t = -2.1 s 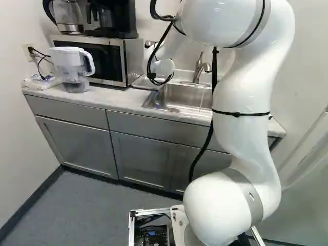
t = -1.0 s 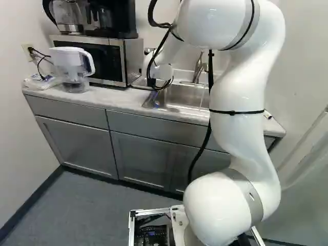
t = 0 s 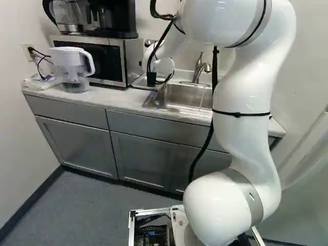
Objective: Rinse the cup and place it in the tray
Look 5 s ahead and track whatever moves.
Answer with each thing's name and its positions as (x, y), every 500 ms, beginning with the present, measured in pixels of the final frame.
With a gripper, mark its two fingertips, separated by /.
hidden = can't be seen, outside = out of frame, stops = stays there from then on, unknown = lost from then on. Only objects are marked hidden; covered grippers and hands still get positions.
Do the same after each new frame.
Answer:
black robot gripper: (141, 63)/(162, 64) (145, 57)/(166, 59) (149, 52)/(171, 54) (154, 47)/(175, 49) (161, 48)/(183, 50) (168, 46)/(190, 48) (173, 44)/(195, 46) (176, 40)/(198, 42) (180, 39)/(201, 42) (181, 40)/(203, 43) (182, 41)/(204, 44)

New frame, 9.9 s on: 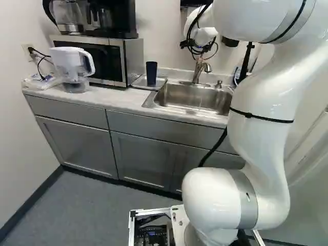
black robot gripper: (182, 47)/(203, 50) (182, 48)/(203, 51) (182, 49)/(204, 51) (182, 49)/(204, 51) (179, 45)/(202, 48) (175, 47)/(200, 50) (175, 55)/(202, 58) (180, 62)/(210, 65) (187, 68)/(218, 71) (190, 70)/(221, 74) (190, 70)/(221, 74)

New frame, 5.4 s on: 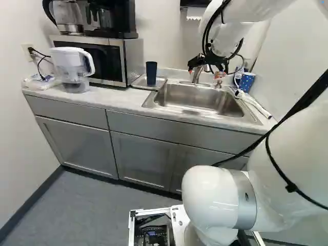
dark blue cup: (151, 73) (150, 73) (150, 72) (149, 70) (150, 69) (151, 68) (151, 67) stops
metal faucet handle: (200, 58) (200, 58) (198, 58) (196, 57) (193, 57) (191, 56) (189, 55) stops

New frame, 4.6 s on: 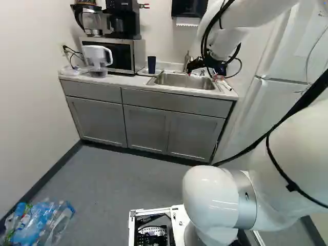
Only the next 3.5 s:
black robot gripper: (189, 72)/(220, 76) (187, 76)/(219, 80) (182, 83)/(215, 87) (178, 92)/(211, 96) (173, 101)/(206, 105) (169, 108)/(203, 112) (167, 112)/(201, 116) (166, 114)/(200, 119)

